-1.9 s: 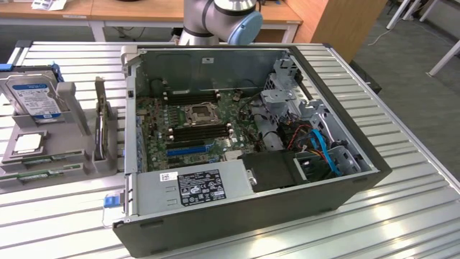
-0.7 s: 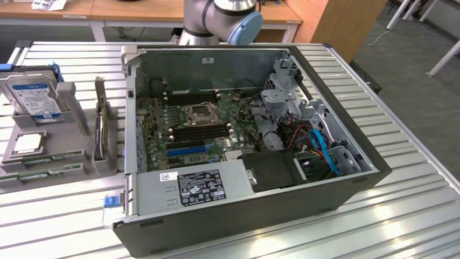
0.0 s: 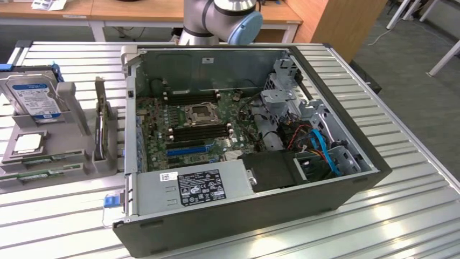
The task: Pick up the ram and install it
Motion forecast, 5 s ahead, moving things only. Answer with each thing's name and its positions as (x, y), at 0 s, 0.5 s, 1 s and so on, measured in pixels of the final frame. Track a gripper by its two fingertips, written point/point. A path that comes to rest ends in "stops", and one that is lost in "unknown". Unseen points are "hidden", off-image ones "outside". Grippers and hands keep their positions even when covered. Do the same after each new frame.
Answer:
gripper: outside outside outside outside outside outside outside outside outside outside (1, 94)/outside

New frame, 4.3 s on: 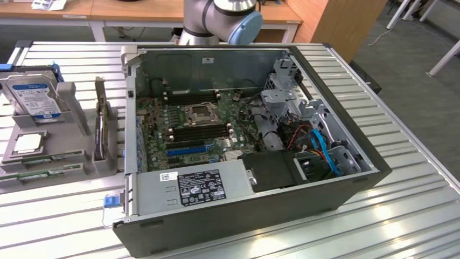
gripper: outside outside (3, 97)/outside (6, 100)/(0, 110) (8, 104)/(3, 113) (11, 107)/(6, 116) (13, 110)/(8, 119) (15, 113)/(10, 122) (17, 115)/(12, 125) (18, 118)/(14, 127) (20, 120)/(15, 129)

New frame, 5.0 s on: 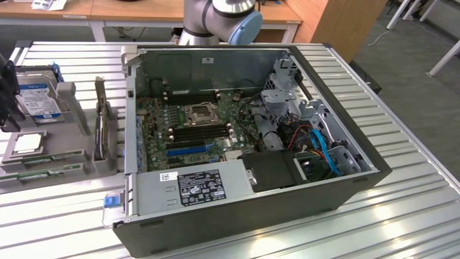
gripper: (20, 120)/(15, 129) (21, 122)/(17, 131) (23, 124)/(19, 133) (24, 126)/(20, 135) (25, 127)/(21, 136) (25, 127)/(21, 136) (25, 128)/(21, 137) (24, 130)/(20, 139) (23, 133)/(19, 142) (22, 135)/(18, 144) (21, 137)/(17, 147)

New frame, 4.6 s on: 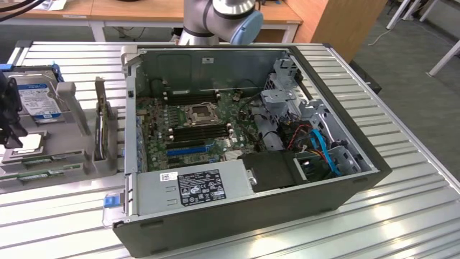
gripper: (22, 135)/(18, 145) (21, 138)/(17, 147) (20, 140)/(16, 150) (19, 143)/(15, 153) (19, 143)/(14, 153) (19, 143)/(14, 154) (20, 145)/(16, 155) (22, 147)/(17, 157) (23, 149)/(19, 159) stops

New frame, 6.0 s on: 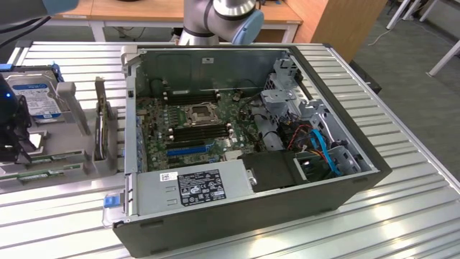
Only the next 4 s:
gripper: (29, 151)/(25, 161) (34, 150)/(30, 160) (38, 150)/(35, 160) (43, 150)/(39, 159) (47, 149)/(43, 159) stops

